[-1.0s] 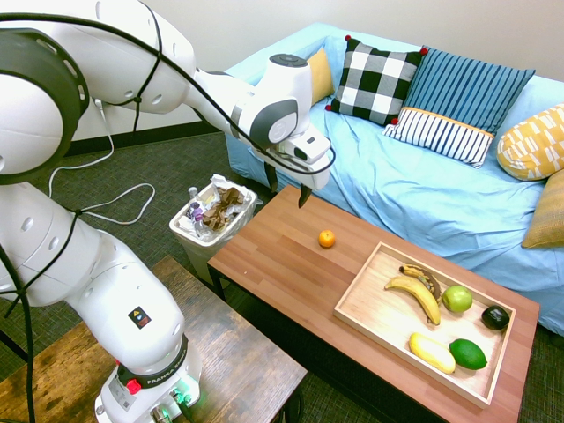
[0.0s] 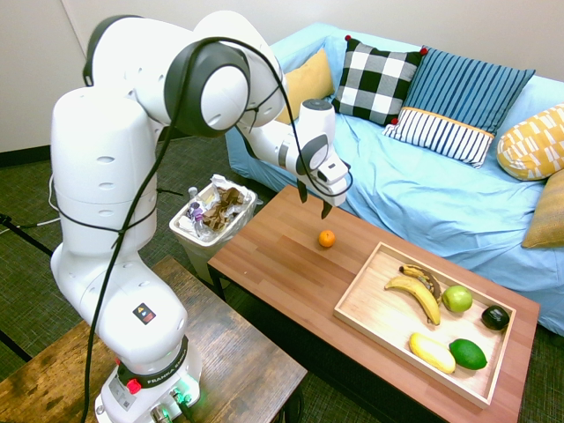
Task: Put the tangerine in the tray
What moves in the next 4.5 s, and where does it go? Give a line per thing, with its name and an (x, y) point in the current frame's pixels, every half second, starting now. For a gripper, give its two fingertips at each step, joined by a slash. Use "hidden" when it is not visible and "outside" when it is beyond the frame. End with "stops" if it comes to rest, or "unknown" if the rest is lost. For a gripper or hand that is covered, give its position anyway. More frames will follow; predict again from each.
orange tangerine: (327, 239) (327, 239) (327, 239) (327, 239) (328, 235) (351, 222) (398, 283) (390, 302) stops
gripper: (324, 216)/(307, 201) (334, 231)/(319, 216) (336, 243)/(321, 229) (335, 246)/(321, 232) (331, 243)/(320, 232) (362, 224)/(353, 216) (401, 285)/(392, 274) (393, 308)/(385, 297) (392, 310)/(385, 299) (400, 309)/(388, 292)

